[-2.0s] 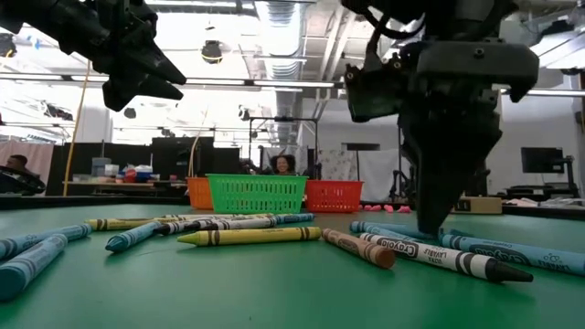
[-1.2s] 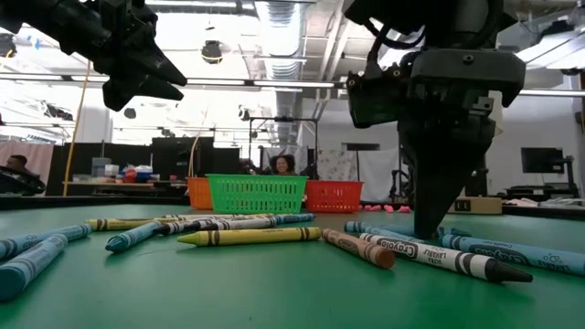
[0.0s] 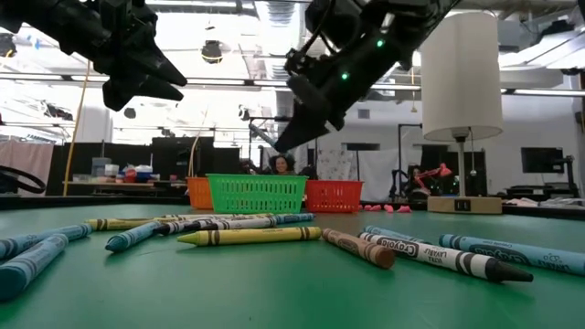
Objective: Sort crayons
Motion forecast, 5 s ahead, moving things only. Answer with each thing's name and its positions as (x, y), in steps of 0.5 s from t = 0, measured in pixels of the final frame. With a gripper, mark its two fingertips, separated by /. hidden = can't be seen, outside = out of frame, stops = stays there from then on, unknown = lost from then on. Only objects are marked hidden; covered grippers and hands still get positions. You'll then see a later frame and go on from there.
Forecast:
blue crayon: (268, 140) (288, 158) hidden hidden hidden hidden hidden hidden hidden hidden hidden
blue crayon: (282, 218) (282, 218) (282, 218) (282, 218) (281, 218) (280, 218) (278, 217) (277, 217) (267, 163) hidden hidden
black crayon with white wrapper: (218, 218) (218, 218) (218, 218) (218, 218) (216, 218) (212, 218) (205, 218) (203, 218) (203, 218) (207, 218) (214, 218)
black crayon with white wrapper: (197, 218) (197, 218) (197, 218) (197, 218) (194, 218) (190, 218) (125, 217) (57, 218) (16, 217) (8, 216) (3, 215)
yellow crayon: (215, 218) (215, 218) (215, 218) (215, 218) (212, 218) (206, 218) (142, 218) (95, 218) (64, 218) (60, 218) (57, 218)
yellow crayon: (243, 218) (243, 218) (243, 218) (243, 218) (238, 217) (229, 217) (150, 216) (101, 216) (74, 216) (78, 215) (80, 215)
robot's left gripper: (181, 95)/(184, 83) (181, 95)/(185, 84) (181, 95)/(184, 84) (181, 96)/(184, 85) (177, 103)/(180, 93) (177, 103)/(180, 93) (177, 103)/(180, 93) (177, 103)/(180, 93) (177, 103)/(180, 93) (176, 104)/(180, 94) (173, 108)/(177, 99)
robot's right gripper: (279, 149)/(279, 149) (282, 154)/(284, 154) (290, 150)/(293, 153) (308, 163)/(306, 162) (306, 195)/(303, 193) (309, 220)/(305, 217) (314, 232)/(310, 230) (312, 229)/(311, 229) (290, 156)/(290, 156) (279, 147)/(279, 147) (280, 146)/(281, 146)

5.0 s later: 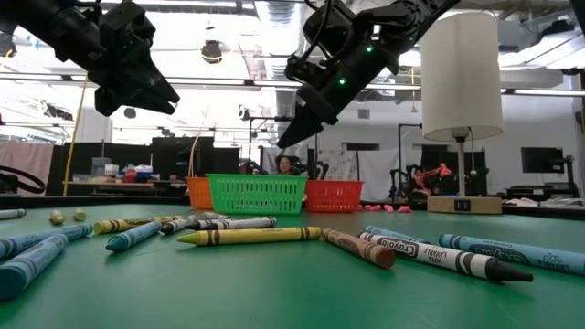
black crayon with white wrapper: (214, 218) (231, 217) (247, 217) (247, 217) (244, 218) (245, 218) (245, 218) (246, 218) (247, 218) (254, 217) (260, 208)
robot's right gripper: (280, 146)/(281, 146) (272, 139)/(273, 139) (234, 142)/(237, 143) (251, 176)/(257, 177) (253, 199)/(259, 198) (241, 189)/(248, 189) (233, 182)/(240, 183) (227, 181)/(246, 183) (234, 188)/(251, 189) (244, 221)/(259, 218) (264, 226)/(265, 226)

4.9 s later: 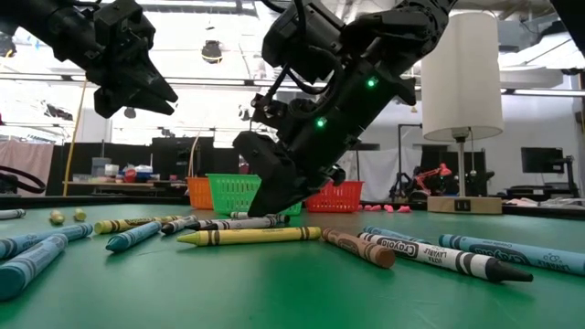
black crayon with white wrapper: (260, 218) (262, 170) (272, 156) (285, 163) hidden hidden hidden hidden hidden hidden hidden
black crayon with white wrapper: (239, 225) (239, 225) (239, 225) (239, 225) (239, 225) (239, 225) (239, 225) (240, 225) (256, 226) (292, 227) (329, 229)
black crayon with white wrapper: (179, 224) (179, 224) (179, 224) (179, 224) (179, 224) (179, 224) (179, 224) (179, 224) (175, 224) (166, 223) (156, 223)
blue crayon: (133, 236) (133, 236) (133, 236) (133, 236) (133, 236) (133, 236) (133, 236) (133, 236) (126, 236) (107, 237) (88, 238)
robot's right gripper: (262, 227)/(266, 226) (258, 191)/(258, 191) (269, 124)/(270, 124) (283, 164)/(285, 164) (271, 153)/(280, 155) (234, 85)/(234, 89) (213, 168)/(209, 166) (226, 212)/(219, 208) (247, 230)/(238, 226) (261, 257)/(254, 252) (251, 238)/(250, 237)

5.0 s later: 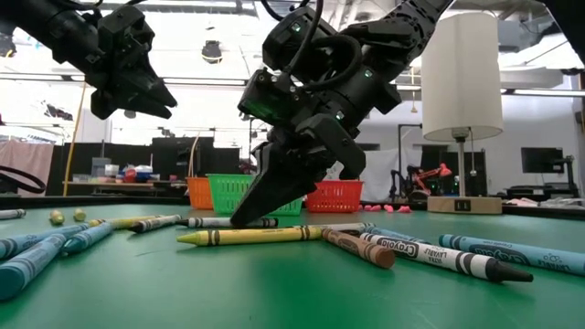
black crayon with white wrapper: (228, 223) (248, 144) (267, 116) (282, 146) (288, 150) hidden hidden hidden hidden hidden hidden
yellow crayon: (131, 223) (122, 222) (117, 222) stops
robot's right gripper: (251, 238)/(250, 237) (246, 111)/(246, 111) (267, 115)/(267, 115) (284, 144)/(284, 144) (286, 148)/(289, 148) (267, 138)/(271, 139) (265, 137)/(262, 143) (318, 169)/(310, 171) (336, 201)/(329, 200) (329, 199)/(322, 198) (329, 195)/(319, 195)

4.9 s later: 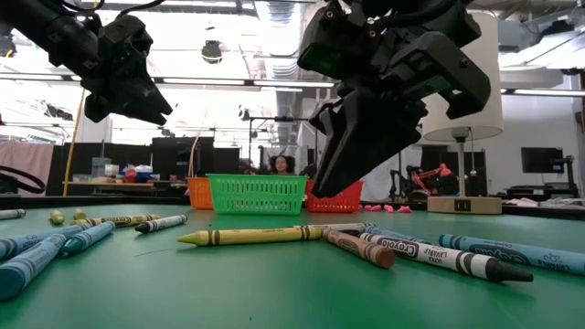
black crayon with white wrapper: (329, 229) (330, 229) (331, 229) (313, 208) (296, 187) (274, 151) (269, 117) (284, 126) (290, 139) (285, 151) (280, 163)
robot's right gripper: (326, 194)/(317, 194) (332, 195)/(321, 195) (341, 234)/(328, 230) (337, 235)/(333, 233) (319, 216)/(319, 216) (260, 127)/(260, 127) (271, 116)/(271, 116) (289, 127)/(289, 127) (294, 134)/(294, 135) (293, 147)/(293, 147) (278, 169)/(279, 169)

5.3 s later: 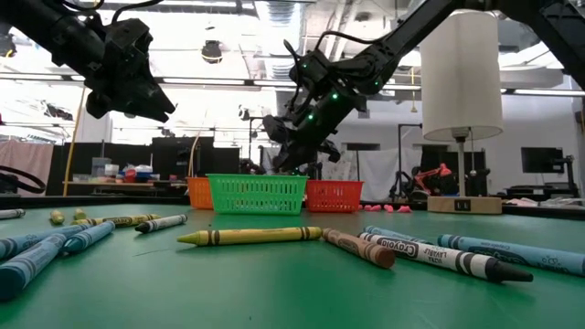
black crayon with white wrapper: (444, 258) (444, 258) (444, 258) (444, 258) (438, 259) (421, 262) (449, 263) (456, 264) stops
blue crayon: (402, 240) (402, 240) (402, 240) (402, 240) (406, 241) (425, 241) (432, 241) stops
robot's right gripper: (276, 167)/(282, 168) (257, 130)/(263, 133) (248, 122)/(247, 130) (376, 159)/(388, 171) (472, 204)/(470, 213) (464, 263)/(462, 264) (384, 144)/(374, 148) (313, 164)/(308, 160) (299, 156)/(292, 159) (413, 86)/(403, 96) outside/(493, 18)

